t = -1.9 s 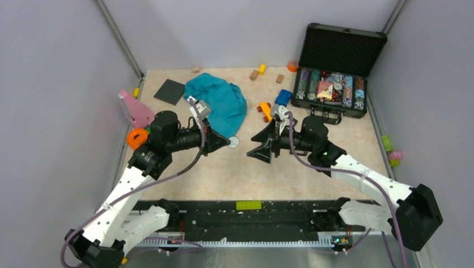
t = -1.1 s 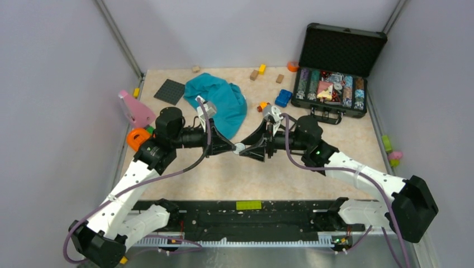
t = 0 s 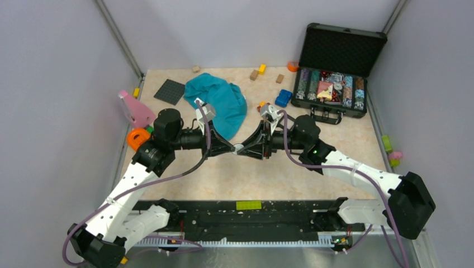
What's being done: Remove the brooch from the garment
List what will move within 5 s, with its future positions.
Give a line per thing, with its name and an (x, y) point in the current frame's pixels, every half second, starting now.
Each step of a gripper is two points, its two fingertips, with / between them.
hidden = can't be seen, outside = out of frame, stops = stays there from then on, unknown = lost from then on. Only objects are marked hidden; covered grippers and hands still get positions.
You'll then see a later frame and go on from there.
robot's left gripper: (235, 148)/(235, 148) (235, 149)/(235, 149) (235, 149)/(235, 149) (234, 148)/(234, 148) (234, 146)/(234, 146) (234, 146)/(234, 146) (235, 146)/(235, 146) (236, 146)/(236, 146) (237, 143)/(237, 143) (239, 146)/(239, 146) (246, 151)/(246, 151)
robot's right gripper: (237, 152)/(237, 148) (236, 152)/(236, 150) (236, 152)/(236, 151) (235, 150)/(235, 149) (236, 147)/(236, 147) (237, 147)/(237, 146) (239, 146)/(239, 145) (241, 144)/(241, 143) (241, 140)/(242, 139) (249, 137)/(254, 127) (259, 127)/(272, 126)

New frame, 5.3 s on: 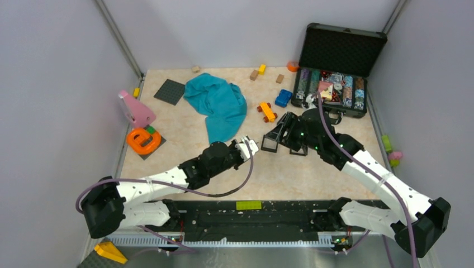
round blue and white brooch: hidden hidden (262, 145) (263, 143) (261, 147) (259, 155) (259, 157) (258, 158) hidden hidden hidden
robot's left gripper: (250, 149)/(250, 149) (254, 145)/(254, 145) (256, 147)/(256, 147) (257, 148)/(257, 148) (247, 145)/(257, 166) (251, 147)/(259, 169) (256, 148)/(262, 168) (258, 151)/(262, 167) (259, 154)/(262, 165) (270, 146)/(273, 156) (293, 137)/(294, 147)
robot's right gripper: (267, 135)/(277, 140) (262, 141)/(269, 147) (260, 141)/(265, 145) (261, 142)/(261, 143) (263, 147)/(263, 147) (262, 156)/(262, 156) (262, 158)/(262, 158) (260, 159)/(260, 159) (258, 159)/(265, 156) (288, 141)/(300, 138) (304, 138)/(316, 137)

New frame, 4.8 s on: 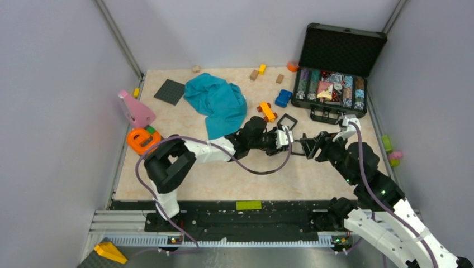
round blue and white brooch: hidden (294, 143) (296, 144) (301, 145) (303, 145) (303, 146) (302, 148) (300, 151) (298, 152) hidden hidden
robot's left gripper: (286, 139)/(288, 149) (294, 139)/(294, 148) (295, 140)/(295, 149) (299, 141)/(299, 149) (301, 143)/(302, 151) (301, 144)/(302, 152) (300, 143)/(302, 154) (290, 140)/(294, 155) (288, 132)/(295, 149) (293, 138)/(299, 155) (295, 138)/(300, 155)
robot's right gripper: (301, 138)/(313, 137) (308, 137)/(319, 136) (310, 137)/(321, 136) (312, 138)/(324, 137) (314, 138)/(325, 137) (314, 138)/(325, 137) (314, 138)/(325, 137) (308, 139)/(319, 140) (307, 143)/(319, 145) stops

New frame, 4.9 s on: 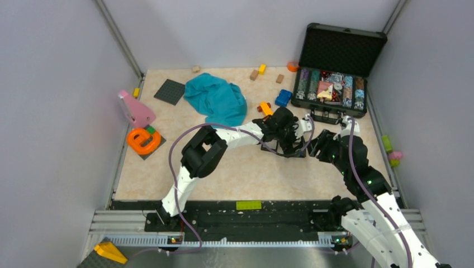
robot's left gripper: (294, 138)/(299, 155) (294, 140)/(298, 157) (295, 141)/(299, 155) (290, 140)/(295, 156) (290, 137)/(295, 154) (290, 139)/(294, 156) (292, 137)/(296, 153) (282, 136)/(290, 153) (217, 115)/(237, 122) (215, 139)/(230, 143) (216, 134)/(216, 134)
robot's right gripper: (307, 142)/(318, 145) (307, 142)/(318, 145) (307, 142)/(318, 145) (307, 142)/(318, 145) (306, 143)/(317, 145) (306, 143)/(317, 145) (307, 143)/(317, 145) (307, 142)/(317, 144) (300, 137)/(311, 139) (294, 135)/(303, 135) (282, 134)/(292, 134)

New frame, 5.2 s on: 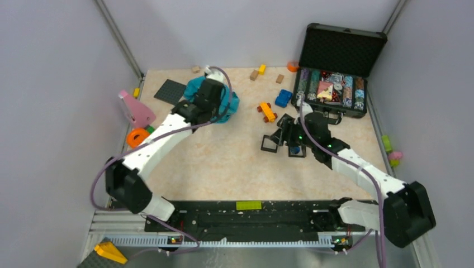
teal T-shirt: (213, 99) (211, 110) (206, 118) (202, 126) (204, 120) (207, 82) (209, 79) (230, 81) (254, 88) (266, 98) (270, 104)
robot's left gripper: (209, 107)/(209, 107) (196, 73)/(196, 73) (199, 76)/(199, 76) (197, 76)/(197, 76) (171, 70)/(171, 70) (124, 38)/(124, 38) (111, 40)/(111, 40) (171, 69)/(171, 69) (268, 115)/(268, 115) (339, 109)/(339, 109) (314, 91)/(314, 91)
robot's right gripper: (271, 137)/(281, 136) (227, 133)/(236, 126) (204, 157)/(213, 145) (208, 167)/(217, 157) (221, 138)/(222, 138) (247, 46)/(247, 46) (270, 12)/(270, 12) (271, 13)/(271, 13) (245, 11)/(246, 10) (211, 27)/(211, 26) (226, 15)/(226, 15)

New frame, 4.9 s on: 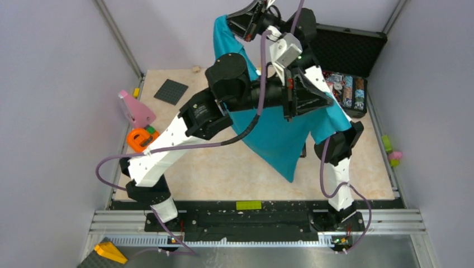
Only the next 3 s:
teal T-shirt: (276, 107) (234, 84) (214, 86) (210, 109) (207, 128) stops
robot's left gripper: (331, 97)/(331, 97) (178, 54)/(178, 54) (156, 57)/(156, 57) (160, 81)/(160, 81) (157, 109)/(179, 102) (166, 144)/(185, 137) (159, 141)/(179, 135)
robot's right gripper: (218, 21)/(218, 20) outside (245, 26)/(245, 26) (212, 84)/(213, 83) (238, 105)/(253, 99) (302, 122)/(320, 123) (320, 135)/(340, 138)

